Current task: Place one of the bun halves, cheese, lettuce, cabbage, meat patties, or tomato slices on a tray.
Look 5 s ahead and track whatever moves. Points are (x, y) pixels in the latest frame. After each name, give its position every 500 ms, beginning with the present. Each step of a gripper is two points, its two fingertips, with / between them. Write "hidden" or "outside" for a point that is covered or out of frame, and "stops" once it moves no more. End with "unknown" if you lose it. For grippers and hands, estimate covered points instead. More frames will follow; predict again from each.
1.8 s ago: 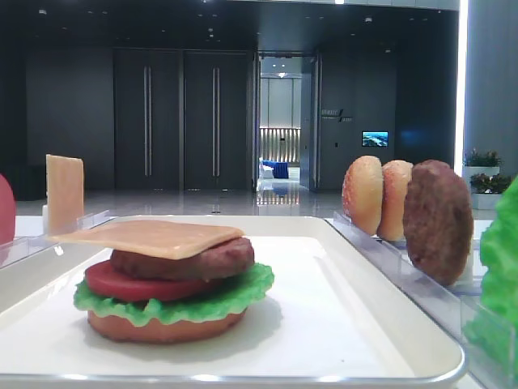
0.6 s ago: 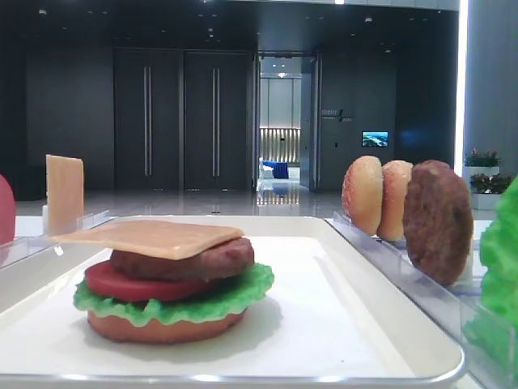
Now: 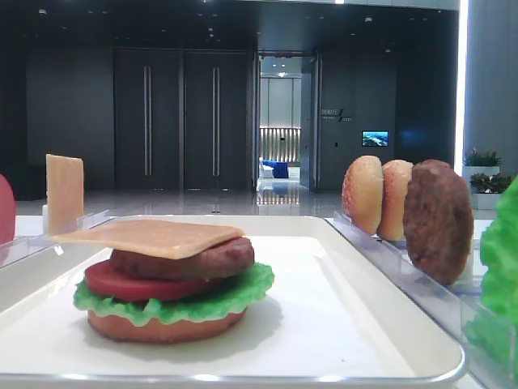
black robot gripper: outside outside outside outside (488, 62)/(513, 62) (461, 61)/(489, 62) (416, 59)/(448, 62) (381, 66)/(419, 69) (366, 87)/(408, 91) (352, 108)/(398, 113) (350, 128)/(396, 134)

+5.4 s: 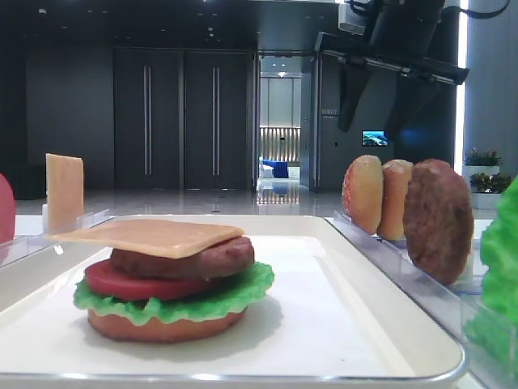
sesame top bun: (363, 194) (363, 194) (363, 194) (361, 193) (360, 193) (360, 193) (361, 187) (364, 171) (382, 121) (400, 85) (416, 38)
black robot gripper: (343, 130)/(390, 138) (338, 154)/(384, 162) (335, 158)/(382, 167) (345, 162)/(377, 166) (351, 164)/(373, 165) (353, 165)/(372, 165) (354, 159)/(373, 158) (358, 141)/(377, 140) (373, 89)/(391, 87) (386, 53)/(405, 50) outside

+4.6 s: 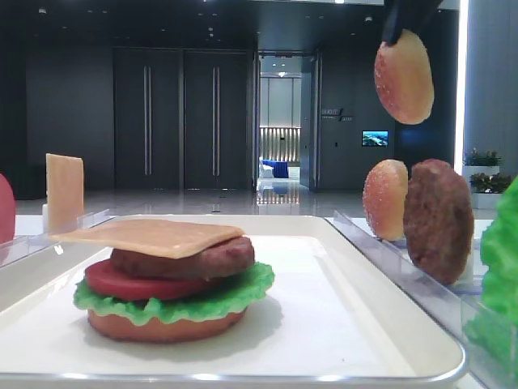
sesame top bun: (404, 76) (421, 23) (473, 0) (516, 0) (516, 0) (513, 0) (504, 0) (493, 0) (482, 0) hidden (127, 12)

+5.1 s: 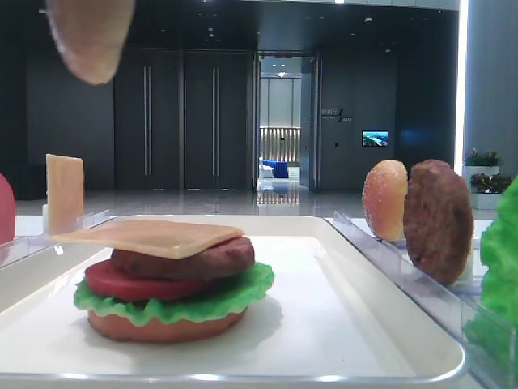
sesame top bun: (91, 16) (15, 40) (116, 104) (110, 76) (129, 42) (159, 104) (160, 134) (143, 142) (132, 145) (136, 138) (135, 159)
black robot gripper: outside outside (119, 33)/(152, 49) (124, 9)/(156, 28) (147, 0)/(176, 2) (175, 40)/(206, 57) (175, 60)/(207, 84) (160, 66)/(193, 92) (148, 70)/(180, 95) (149, 70)/(176, 91) (148, 93)/(175, 111)

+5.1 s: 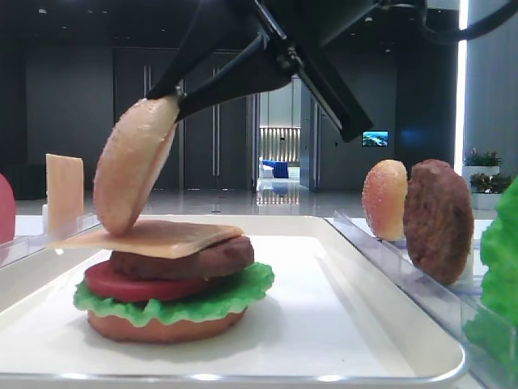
sesame top bun: (135, 165) (135, 165) (143, 160) (166, 168) (185, 180) (188, 194) (182, 196) (176, 194) (176, 192) (190, 206) (200, 210)
burger stack with cheese: (168, 280) (168, 280) (168, 280) (168, 280) (168, 280) (168, 280) (168, 280) (168, 280) (168, 280) (171, 280) (180, 278)
black robot gripper: (148, 98)/(175, 116) (147, 98)/(175, 116) (138, 87)/(184, 135) (142, 99)/(214, 161) (162, 137)/(244, 193) (155, 183)/(251, 230) (129, 194)/(252, 237) (116, 199)/(255, 232) (130, 207)/(259, 221) (187, 217)/(294, 203) (221, 157)/(315, 149)

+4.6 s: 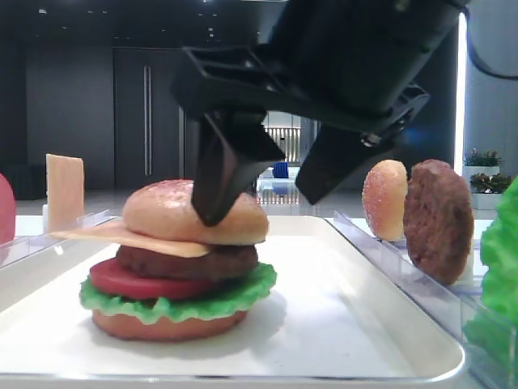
sesame top bun: (195, 212) (202, 209) (208, 206) stops
burger stack with cheese: (172, 280) (183, 277) (193, 274) stops
black robot gripper: (209, 220)/(308, 198) (226, 133)/(318, 130) (244, 45)/(329, 62) (288, 55)/(362, 66) (313, 59)/(376, 62) (313, 51)/(371, 56) (307, 41)/(360, 51) (364, 44)/(410, 53) (465, 60)/(505, 63) outside outside

